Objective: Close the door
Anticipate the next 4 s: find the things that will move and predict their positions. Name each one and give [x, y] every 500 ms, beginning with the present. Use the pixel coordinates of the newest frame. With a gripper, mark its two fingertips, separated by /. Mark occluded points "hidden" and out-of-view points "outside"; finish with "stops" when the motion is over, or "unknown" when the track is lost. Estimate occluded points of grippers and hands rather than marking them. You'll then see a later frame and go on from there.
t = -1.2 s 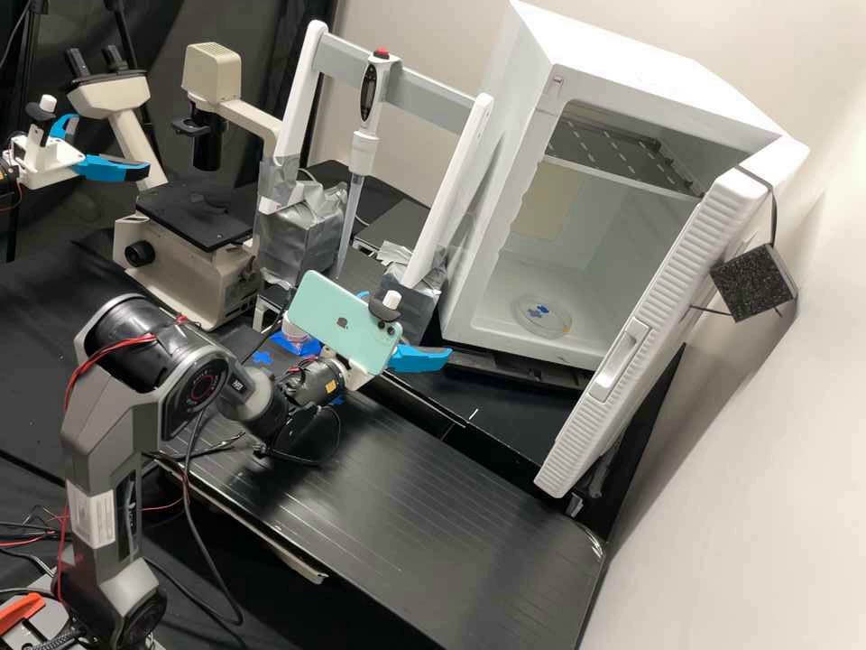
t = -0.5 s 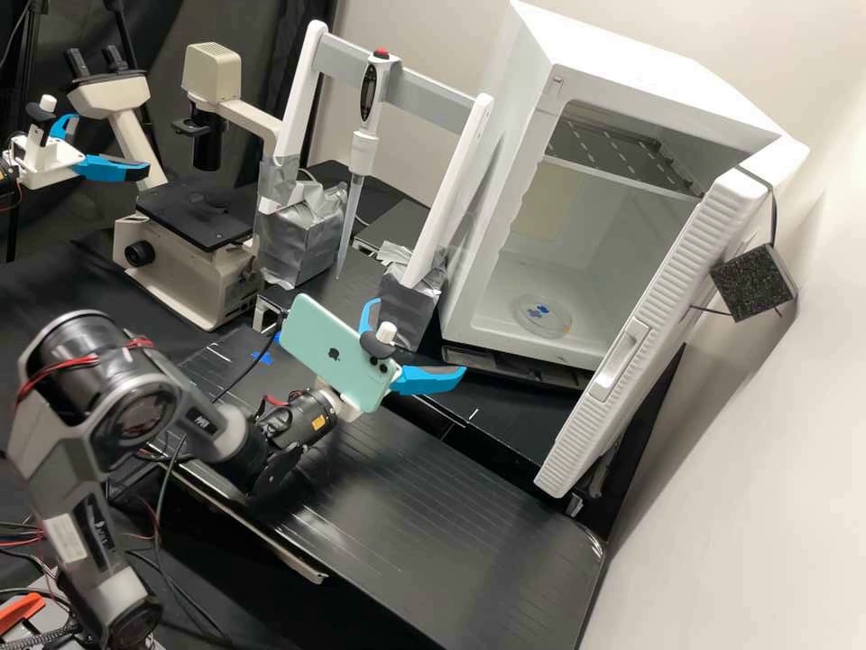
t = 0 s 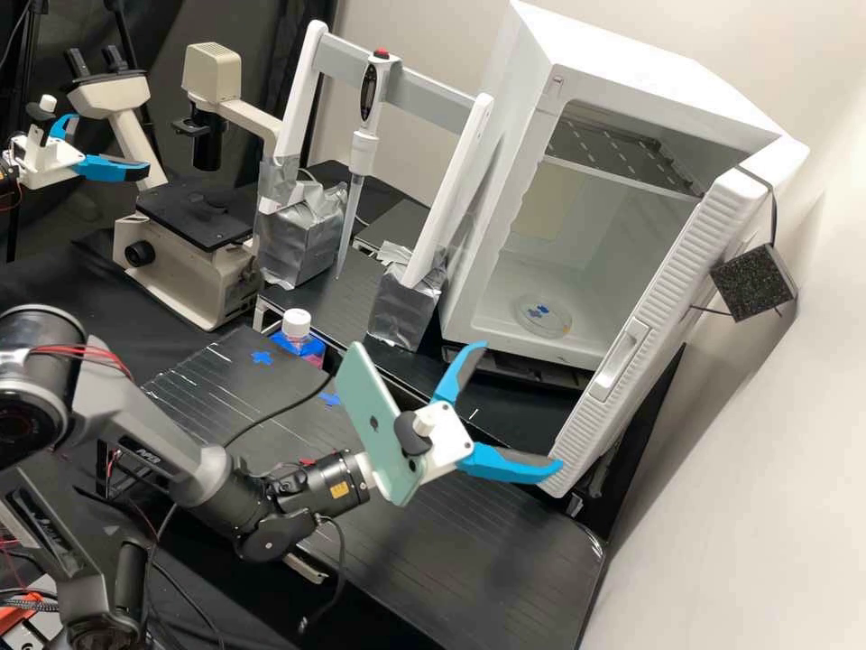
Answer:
white incubator door: [670, 318] [670, 318] [670, 318] [651, 295] [637, 276] [625, 260] [614, 246] [609, 238] [609, 238]
robot's right gripper: [547, 470]/[464, 339] [610, 492]/[529, 365] [615, 462]/[527, 347] [579, 437]/[488, 326] [522, 377]/[421, 283] [503, 343]/[395, 260] [494, 294]/[379, 225] [492, 296]/[381, 227] [451, 339]/[349, 264]

